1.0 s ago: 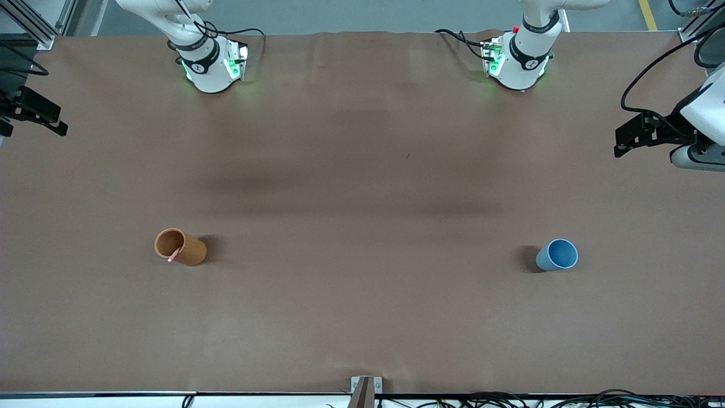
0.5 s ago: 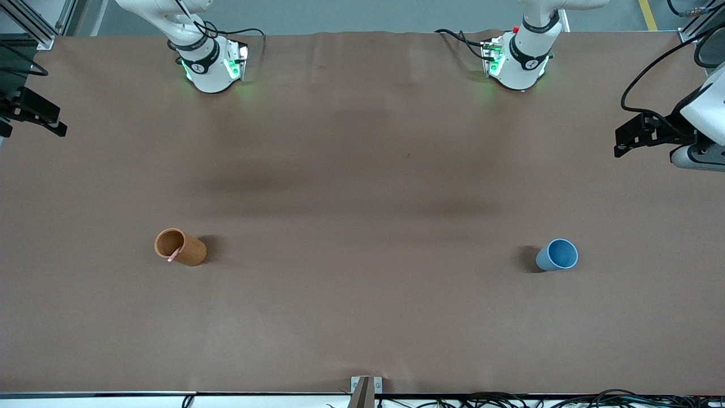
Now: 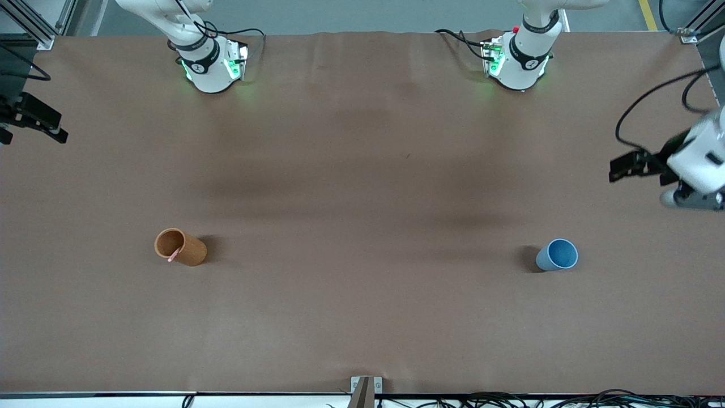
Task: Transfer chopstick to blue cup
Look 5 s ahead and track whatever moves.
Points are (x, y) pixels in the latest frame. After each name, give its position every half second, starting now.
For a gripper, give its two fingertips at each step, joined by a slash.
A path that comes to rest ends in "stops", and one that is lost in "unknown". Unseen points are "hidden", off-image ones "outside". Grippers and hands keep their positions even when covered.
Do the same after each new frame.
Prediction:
pink chopstick: (177, 253) (177, 253) (177, 253) (177, 253) (177, 253) (177, 253) (177, 253) (172, 253) (144, 224) (247, 194) (323, 205)
blue cup: (556, 255) (556, 255) (556, 255) (556, 255) (542, 252) (449, 223) (385, 209) (369, 213) stops
robot's left gripper: (612, 180)/(658, 183) (577, 239)/(613, 240) (560, 253)/(590, 254) (566, 254)/(573, 255) (563, 256)/(565, 256) (455, 221)/(456, 221) (380, 201)/(382, 201) (378, 209)/(379, 208) (374, 213)/(386, 207) (397, 220)/(429, 206) (515, 192)/(559, 189)
robot's right gripper: (14, 142)/(66, 141) (79, 195)/(124, 191) (124, 237)/(161, 231) (141, 263)/(173, 257) (164, 261)/(180, 257) (160, 262)/(173, 258) (164, 261)/(171, 259) (157, 263)/(161, 262) (106, 226)/(111, 225) (216, 185)/(220, 186) (314, 192)/(317, 193)

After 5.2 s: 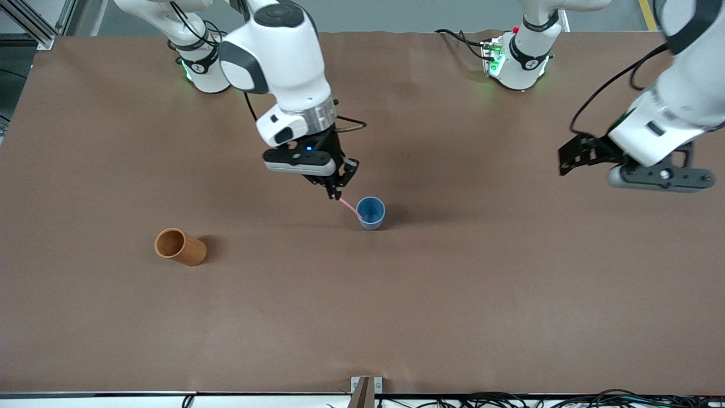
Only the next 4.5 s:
pink chopstick: (352, 210) (361, 206) (361, 218) stops
robot's left gripper: (560, 173)/(606, 177) (592, 164)/(640, 170) (602, 162)/(651, 169) stops
robot's right gripper: (333, 197)/(337, 197) (351, 194)/(355, 194) (346, 207)/(357, 207) (317, 209)/(355, 212) (225, 194)/(269, 197) (66, 168)/(115, 172) (16, 150)/(67, 152) (20, 142)/(67, 143) (16, 144)/(64, 145) (13, 148)/(61, 149)

